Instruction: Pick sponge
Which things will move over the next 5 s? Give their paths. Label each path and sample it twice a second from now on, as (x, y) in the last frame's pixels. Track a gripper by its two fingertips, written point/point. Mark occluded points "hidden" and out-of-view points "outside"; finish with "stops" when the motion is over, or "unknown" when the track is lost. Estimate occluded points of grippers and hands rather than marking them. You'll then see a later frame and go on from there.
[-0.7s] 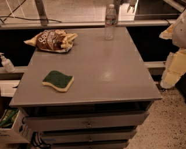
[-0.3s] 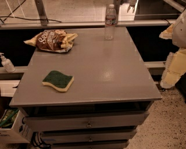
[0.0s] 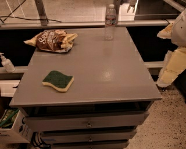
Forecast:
robot gripper: (160, 85)/(158, 35) (146, 77)/(150, 33) (139, 72)/(144, 31) (139, 73)/(145, 32) (127, 80)/(136, 40) (109, 91)/(121, 52) (91, 102)/(106, 64) (78, 100)/(95, 65) (75, 99)/(92, 64) (71, 98)/(87, 62) (65, 97)/(80, 61)

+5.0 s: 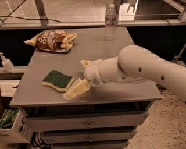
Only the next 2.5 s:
green and yellow sponge: (58, 81) (58, 81) (58, 80) (58, 80) (59, 79) (61, 71)
robot gripper: (65, 97)/(80, 61) (61, 93)/(74, 65) (58, 90)/(69, 68) (56, 87)/(64, 71) (57, 86)/(64, 72) (60, 78)/(68, 64)

